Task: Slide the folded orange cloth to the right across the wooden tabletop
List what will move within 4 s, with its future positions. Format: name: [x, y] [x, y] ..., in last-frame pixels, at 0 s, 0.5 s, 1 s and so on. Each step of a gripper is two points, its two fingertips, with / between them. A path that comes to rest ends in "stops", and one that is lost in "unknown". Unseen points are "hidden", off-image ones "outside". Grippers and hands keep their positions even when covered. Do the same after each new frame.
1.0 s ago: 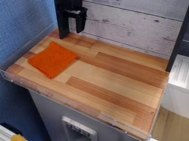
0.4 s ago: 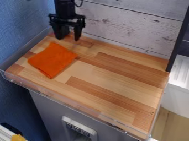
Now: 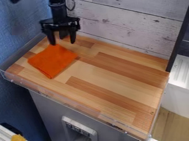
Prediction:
folded orange cloth: [53, 60] [53, 60] [53, 60] [53, 60] [53, 60] [53, 59] [60, 58] [70, 60] [81, 61]
black robot gripper: [53, 45]/[73, 43] [49, 46]/[65, 43] [49, 47]/[57, 45] [50, 51]/[54, 50] [52, 56]/[56, 55] [56, 60]/[60, 58] [62, 59]/[66, 58] [73, 62]/[76, 62] [83, 64]/[86, 65]

